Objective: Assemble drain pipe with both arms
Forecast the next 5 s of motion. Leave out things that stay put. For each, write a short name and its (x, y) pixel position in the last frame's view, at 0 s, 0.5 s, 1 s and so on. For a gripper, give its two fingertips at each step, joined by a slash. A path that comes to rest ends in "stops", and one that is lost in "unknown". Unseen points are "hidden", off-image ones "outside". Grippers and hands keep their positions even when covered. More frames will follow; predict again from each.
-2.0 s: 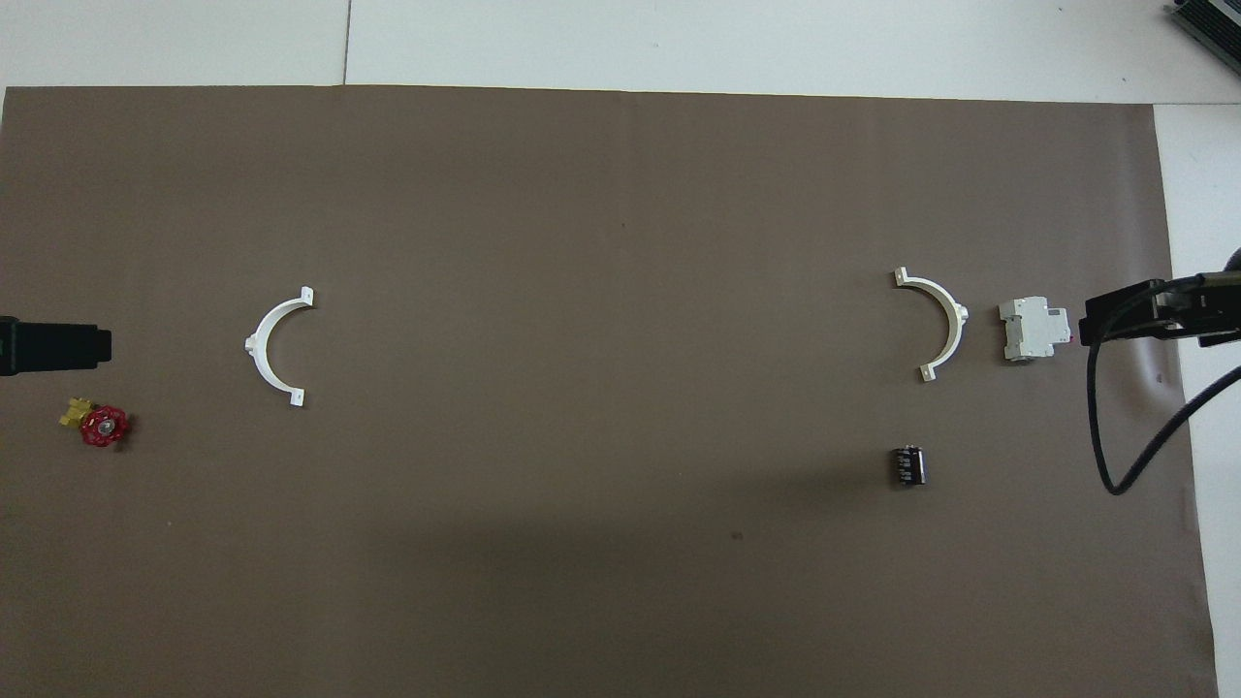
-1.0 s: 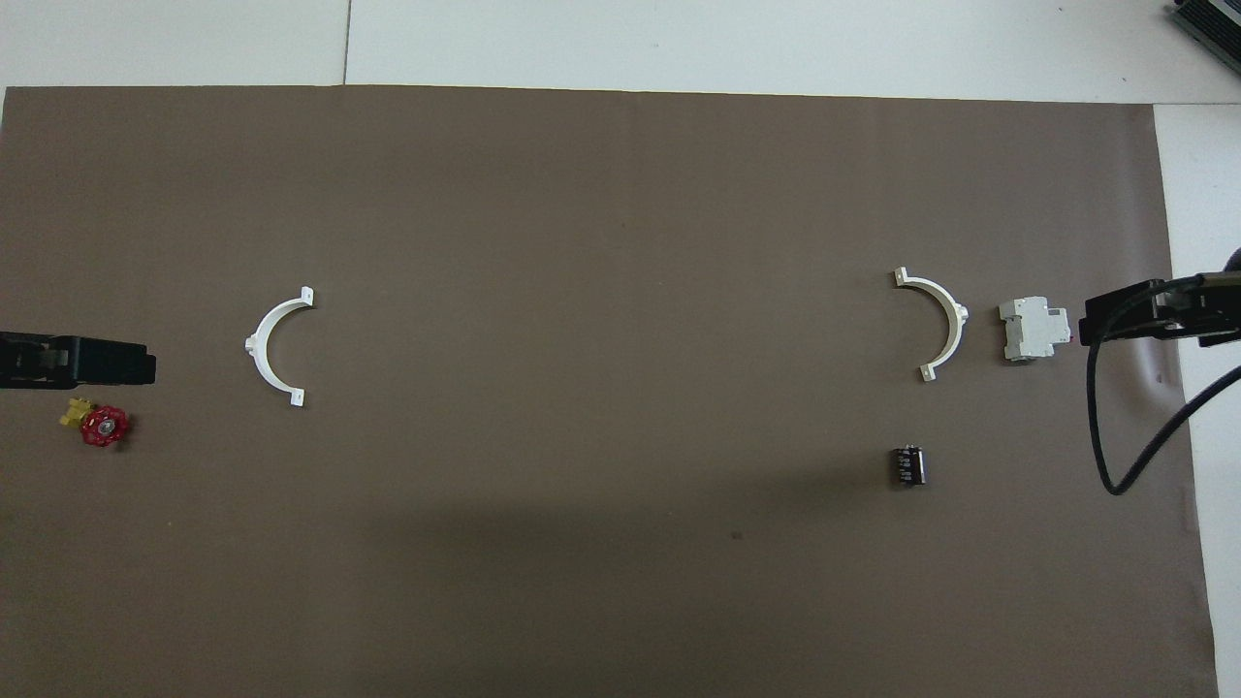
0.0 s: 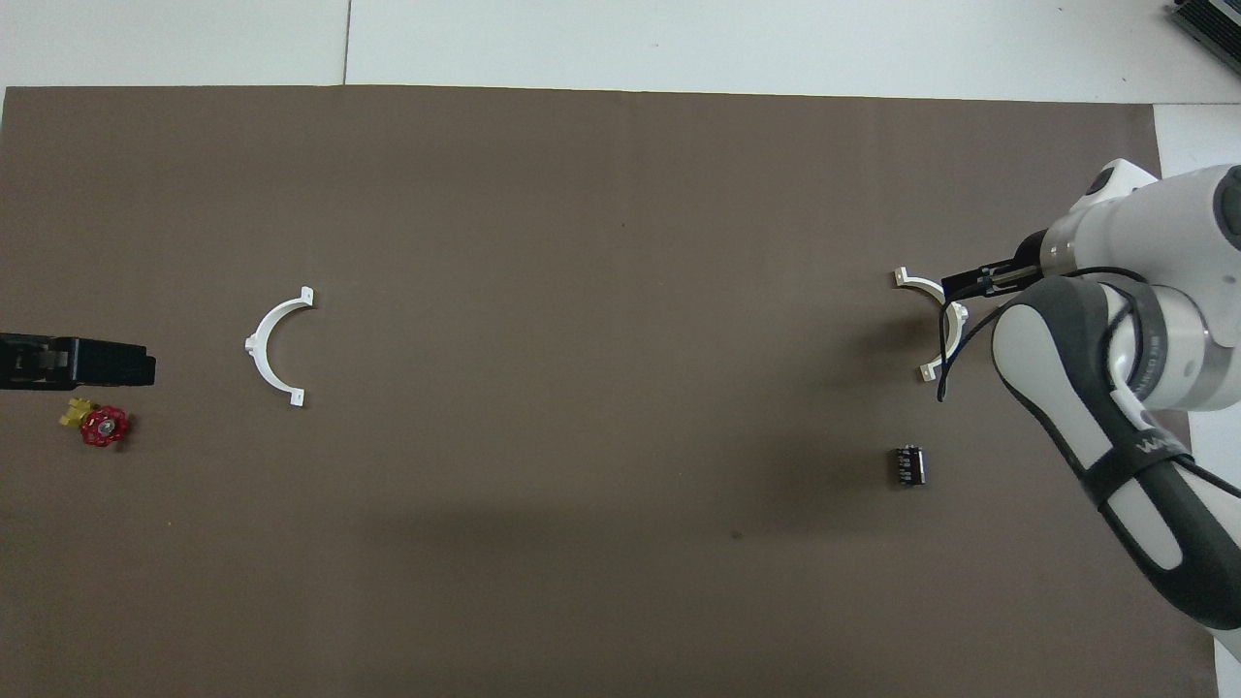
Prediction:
white half-ring pipe clamp: (933, 324) (933, 326) (933, 327) (902, 308) (791, 313) (681, 347) (632, 363) (617, 365) stops
robot's left gripper: (140, 368)/(23, 369) (140, 369)/(23, 369) (140, 369)/(24, 370) (140, 369)/(23, 370) (140, 369)/(24, 370) (141, 370)/(25, 371) (141, 370)/(25, 371) (141, 370)/(25, 371) (141, 370)/(25, 370) (165, 356)/(54, 357) (226, 334)/(134, 341)
robot's right gripper: (1018, 273)/(947, 289) (989, 297)/(931, 320) (972, 313)/(948, 323) (944, 295)/(930, 299) (838, 302)/(823, 304) (699, 351)/(684, 349) (658, 369)/(644, 368) (647, 364)/(632, 364) (653, 366)/(618, 366) (765, 319)/(691, 309) (1019, 330)/(930, 322)

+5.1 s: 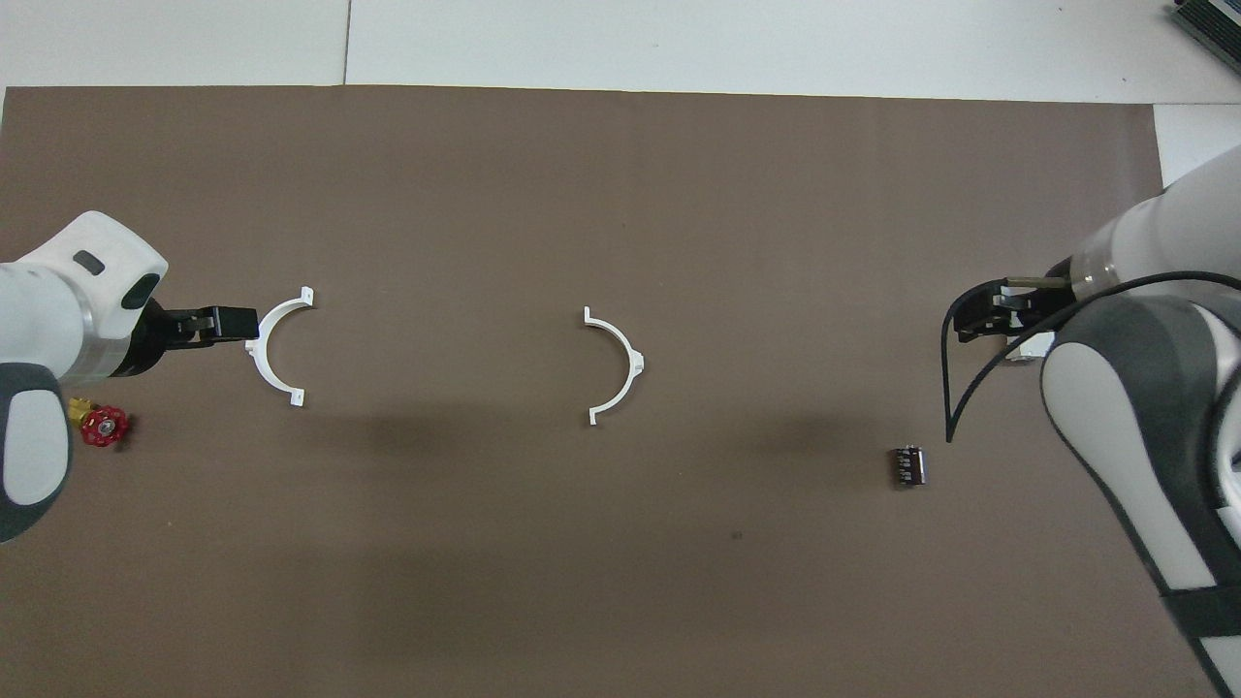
white half-ring pipe clamp: (279, 347) (279, 347) (279, 347) (279, 347) (283, 348) (292, 351) (318, 337) (412, 329) (456, 331) (488, 334) (519, 340)
robot's left gripper: (247, 325)/(162, 337) (259, 340)/(188, 363) (285, 353)/(221, 386) (292, 355)/(230, 388) (293, 356)/(234, 387) (274, 367)/(263, 373) (282, 362)/(278, 365) (394, 348)/(390, 351) (470, 360)/(467, 363) (503, 357)/(499, 361) (516, 366)/(513, 369)
robot's right gripper: (1060, 340)/(970, 333) (1190, 347)/(1086, 345) (1231, 328)/(1116, 329) (1210, 328)/(1098, 328) (1206, 329)/(1095, 329) (1205, 328)/(1095, 329) (1205, 328)/(1095, 329) (1207, 329)/(1096, 329) (1217, 330)/(1106, 329) stops

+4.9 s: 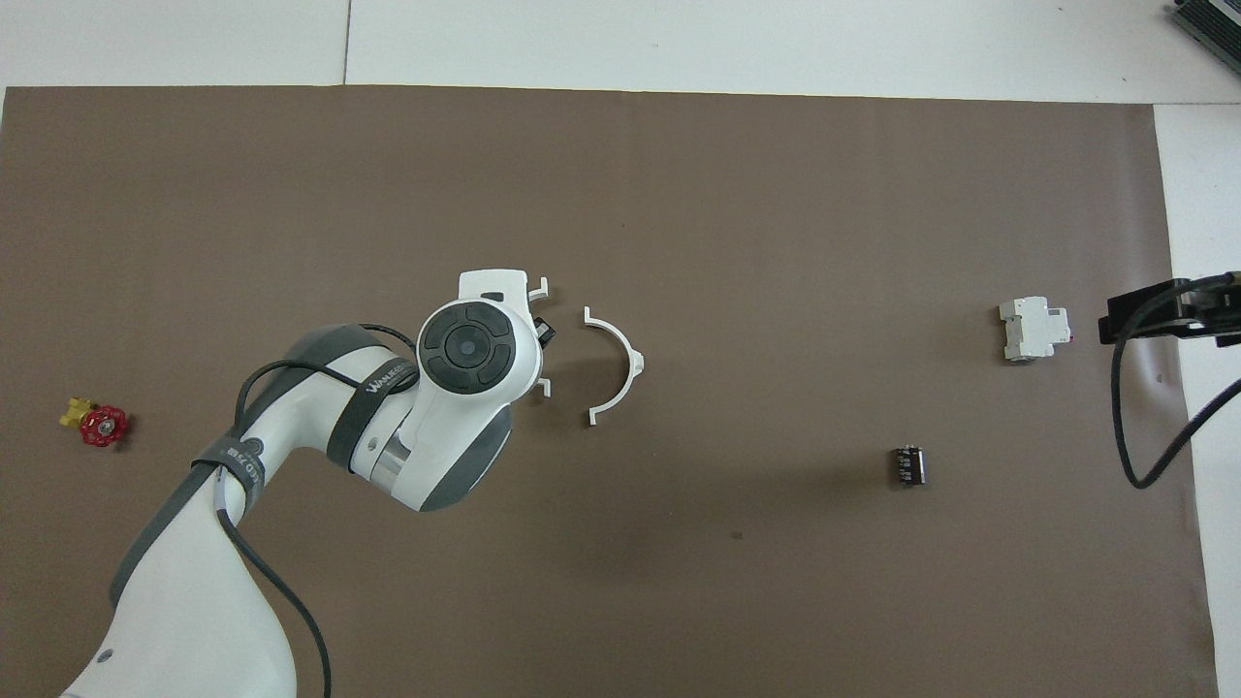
white half-ring pipe clamp: (516, 337) (534, 357) (543, 366) (549, 364) (550, 364) stops
robot's left gripper: (515, 363)/(512, 367) (529, 383)/(526, 386) (538, 395)/(535, 399) (547, 391)/(544, 394) (548, 390)/(545, 394) (552, 392)/(549, 395) (552, 394)/(549, 397) (554, 395)/(551, 399) (555, 395)/(551, 399) (569, 380)/(538, 414) (572, 373)/(526, 423)

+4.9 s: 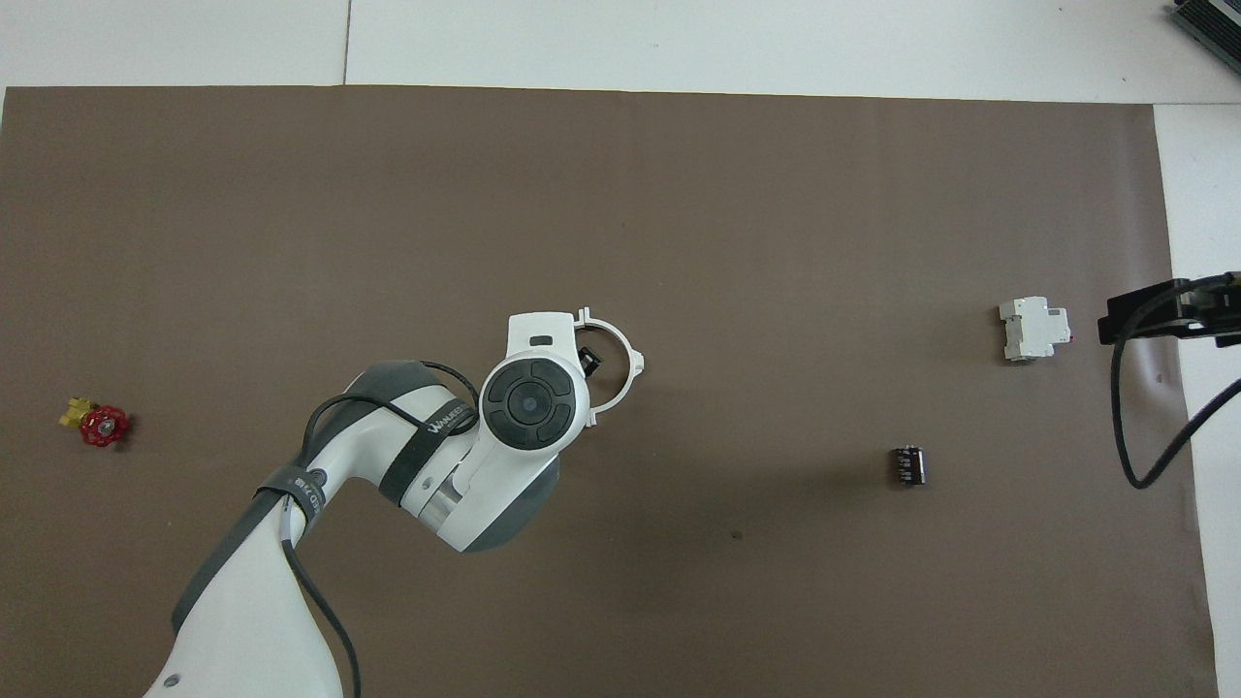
robot's left gripper: (575, 372)/(529, 422) (516, 353)/(455, 398) (324, 336)/(234, 367) (162, 358)/(61, 368) (138, 366)/(35, 371) (112, 373)/(9, 370) (119, 360)/(17, 357) (68, 329)/outside (120, 320)/(9, 321) (121, 311)/(11, 312) (109, 314)/(1, 311)

